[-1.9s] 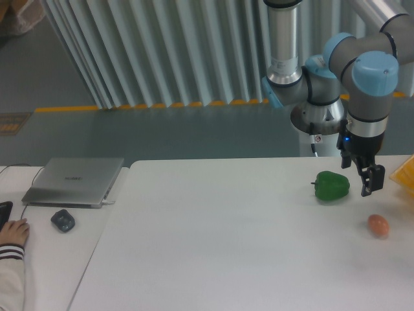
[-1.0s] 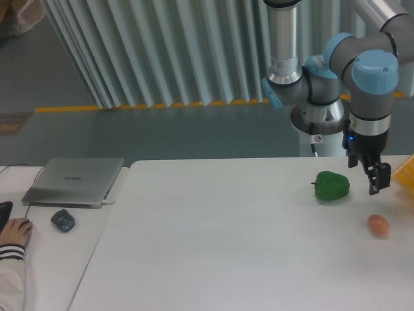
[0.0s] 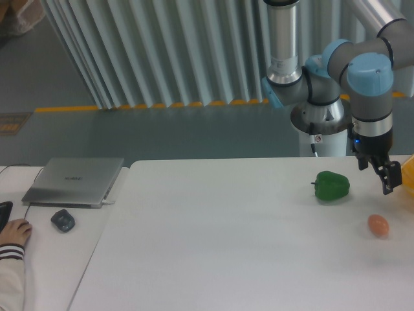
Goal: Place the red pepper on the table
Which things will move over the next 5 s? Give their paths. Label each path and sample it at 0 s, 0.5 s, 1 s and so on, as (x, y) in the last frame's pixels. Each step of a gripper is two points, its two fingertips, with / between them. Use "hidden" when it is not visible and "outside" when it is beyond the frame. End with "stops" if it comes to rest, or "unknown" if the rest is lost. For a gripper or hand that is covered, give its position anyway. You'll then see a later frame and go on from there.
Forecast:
gripper: (388, 191)/(364, 169) (387, 192)/(365, 170) outside/(400, 162) outside outside outside outside outside outside outside outside

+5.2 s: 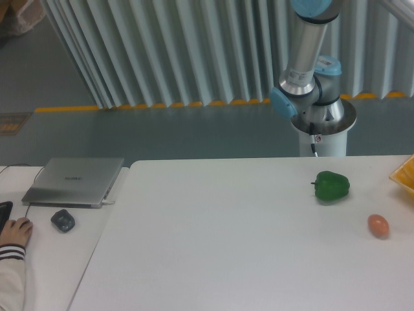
red bell pepper: hidden hidden hidden hidden hidden (398, 187) (371, 203) (348, 219) (342, 229) (336, 233) (344, 255)
gripper: outside outside outside outside outside (405, 192)/(399, 175) (385, 203)/(376, 186) (355, 225)/(341, 211) (353, 232)/(339, 219) (345, 237)/(332, 222) (350, 239)/(328, 216)

